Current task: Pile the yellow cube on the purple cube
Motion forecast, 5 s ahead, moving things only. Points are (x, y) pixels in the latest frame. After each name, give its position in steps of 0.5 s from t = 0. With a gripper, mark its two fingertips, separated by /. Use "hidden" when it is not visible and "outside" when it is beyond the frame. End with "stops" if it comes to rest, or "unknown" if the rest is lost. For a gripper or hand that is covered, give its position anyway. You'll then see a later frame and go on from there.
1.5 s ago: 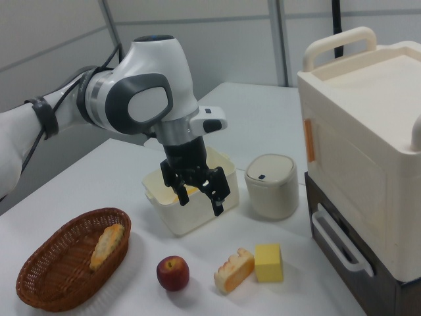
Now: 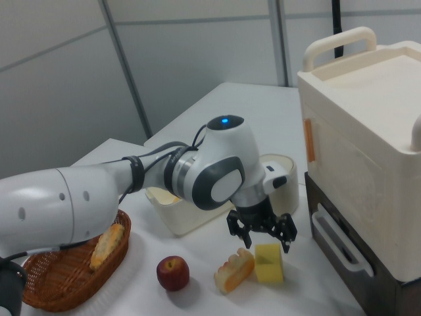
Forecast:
yellow cube: (269, 263) (268, 263) (266, 264) (266, 263) (265, 263) (266, 258) (268, 253) hidden hidden hidden hidden
gripper: (285, 251)/(251, 247) (289, 253)/(258, 251) (279, 256)/(270, 256) (293, 251)/(260, 249) (287, 258)/(252, 256) (282, 267)/(248, 263) (278, 263)/(258, 260) (271, 265)/(250, 260) outside/(272, 313) outside outside

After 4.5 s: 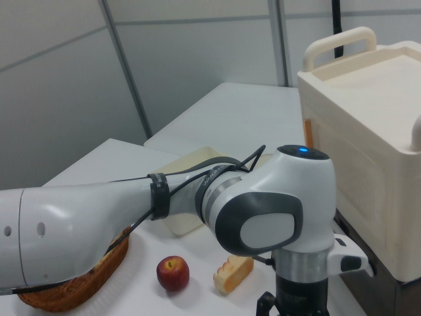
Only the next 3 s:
gripper: outside outside outside outside outside outside (279, 244)/(236, 235)

